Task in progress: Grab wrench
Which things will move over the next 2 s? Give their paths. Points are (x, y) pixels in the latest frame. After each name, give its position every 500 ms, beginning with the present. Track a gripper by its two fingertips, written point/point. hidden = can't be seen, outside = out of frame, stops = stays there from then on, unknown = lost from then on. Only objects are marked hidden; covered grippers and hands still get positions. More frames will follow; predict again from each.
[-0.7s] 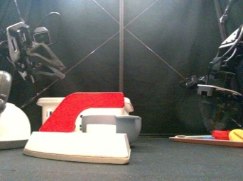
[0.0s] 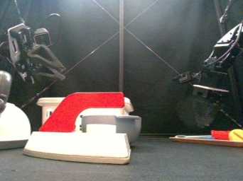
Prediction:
right gripper: (200, 127)/(208, 125) (200, 131)/(205, 130) (204, 137)/(208, 136) (206, 137)/(210, 137) (207, 137)/(210, 136)

